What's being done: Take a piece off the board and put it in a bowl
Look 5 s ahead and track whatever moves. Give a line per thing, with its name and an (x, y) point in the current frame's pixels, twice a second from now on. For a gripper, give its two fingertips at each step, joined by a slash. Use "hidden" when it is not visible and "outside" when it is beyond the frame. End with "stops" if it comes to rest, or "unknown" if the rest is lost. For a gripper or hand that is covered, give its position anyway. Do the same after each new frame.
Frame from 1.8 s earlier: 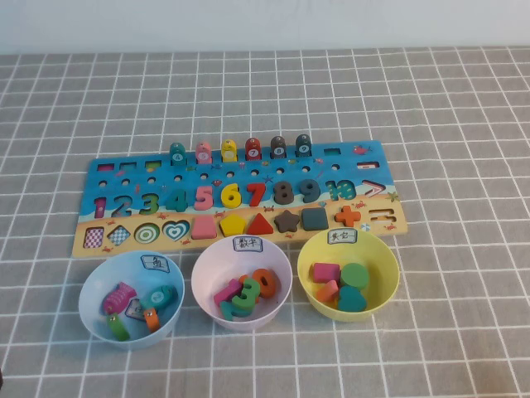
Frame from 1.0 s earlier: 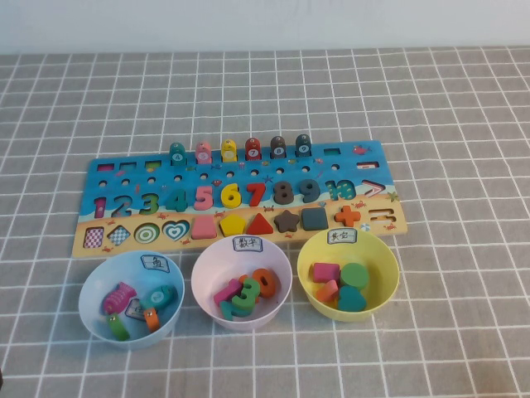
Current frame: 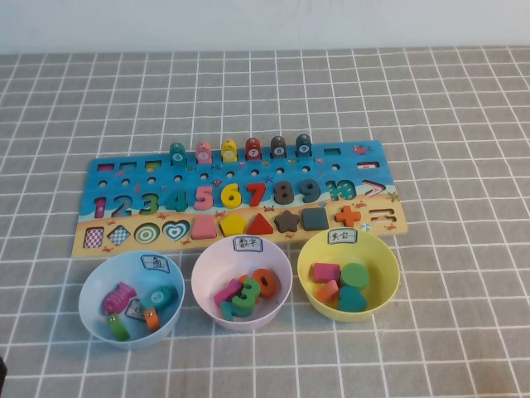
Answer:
robot's left gripper: outside outside outside (64, 219)/(64, 219) (121, 147)/(121, 147) (172, 126)/(172, 126) (166, 134)/(189, 133) (154, 132)/(181, 131) (158, 147)/(184, 146) (160, 148)/(186, 148) (163, 156)/(189, 155)

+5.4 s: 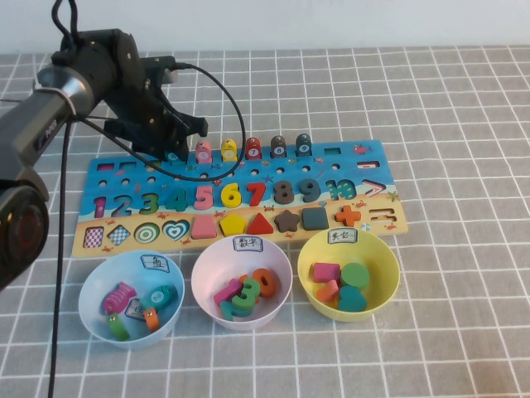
teal toy fish piece: (174, 153) (172, 140) (164, 124) (165, 118) hidden hidden hidden hidden hidden hidden hidden
robot's left gripper: (169, 155)/(183, 155) (169, 144)/(182, 144) (161, 125)/(174, 125) (167, 92)/(182, 95) (128, 175)/(145, 180) (85, 312)/(101, 322) (91, 314)/(105, 325) (106, 301)/(120, 312) (123, 295)/(136, 304) (129, 291)/(141, 301) (124, 297)/(141, 310)

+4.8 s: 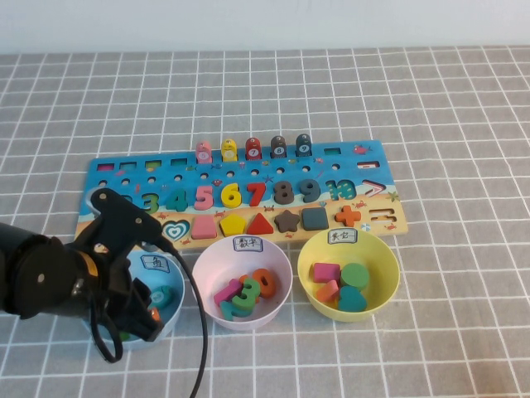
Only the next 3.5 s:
robot's left gripper: (128, 294)/(141, 304) (116, 290)/(146, 309) (87, 263)/(90, 265) (61, 281)/(61, 281) (52, 281)/(52, 281) outside outside outside

